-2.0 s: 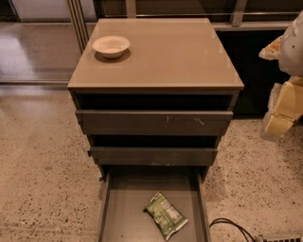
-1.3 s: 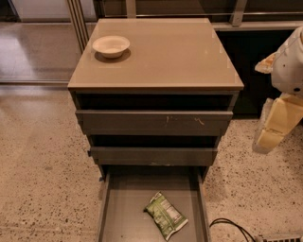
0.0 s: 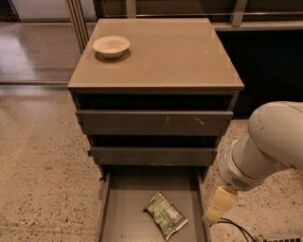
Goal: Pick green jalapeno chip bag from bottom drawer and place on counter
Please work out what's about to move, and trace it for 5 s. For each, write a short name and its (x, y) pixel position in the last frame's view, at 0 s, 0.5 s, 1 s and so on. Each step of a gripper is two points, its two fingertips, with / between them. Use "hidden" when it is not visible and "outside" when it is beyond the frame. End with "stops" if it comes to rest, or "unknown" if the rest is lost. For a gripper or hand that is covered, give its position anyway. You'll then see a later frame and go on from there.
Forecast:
robot gripper with yellow fingers: (207, 222)/(226, 158) (206, 223)/(226, 160) (196, 230)/(213, 173) (183, 235)/(197, 187) (174, 234)/(189, 191) (165, 232)/(180, 194) (157, 231)/(171, 196) (149, 224)/(165, 196) (144, 220)/(161, 197) (154, 221)/(171, 202) (153, 220)/(170, 201)

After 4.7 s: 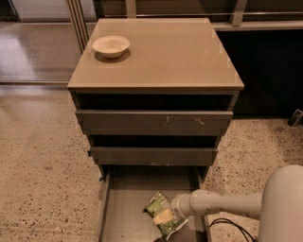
green jalapeno chip bag: (166, 216) (166, 216) (166, 216) (166, 216) (166, 216) (165, 216) (164, 215) (164, 215) (164, 216) (160, 214) (162, 208)
robot gripper with yellow fingers: (154, 222)/(171, 202) (152, 219)/(169, 201) (152, 216)/(169, 200) (150, 218)/(168, 202) (143, 226)/(165, 210) (143, 227)/(166, 211) (145, 224)/(164, 212) (149, 220)/(161, 212) (152, 216)/(159, 213) (152, 213)/(157, 210) (156, 207)/(160, 202)

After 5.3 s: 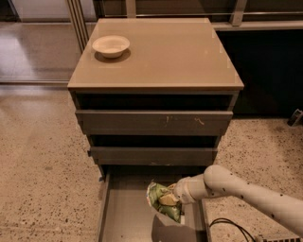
green jalapeno chip bag: (165, 202) (166, 188) (166, 174) (170, 150) (173, 134) (171, 119) (167, 85) (165, 58) (164, 30) (158, 40) (155, 47)
robot gripper with yellow fingers: (159, 201)/(163, 196) (159, 187)/(163, 182) (159, 173)/(162, 168) (162, 149)/(166, 143) (165, 133)/(169, 127) (163, 118)/(167, 111) (159, 85)/(163, 77) (158, 57)/(163, 50) (158, 30)/(162, 23) (151, 39)/(156, 33) (149, 46)/(153, 40)

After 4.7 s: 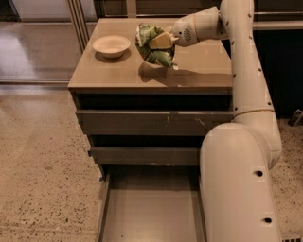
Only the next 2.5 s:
green jalapeno chip bag: (155, 45) (155, 47) (157, 50) (161, 54) (164, 58) (163, 58)
robot gripper with yellow fingers: (149, 45)/(153, 39) (149, 46)/(153, 40) (151, 49)/(155, 43) (153, 52)/(157, 46) (156, 56)/(160, 50) (152, 59)/(161, 48)

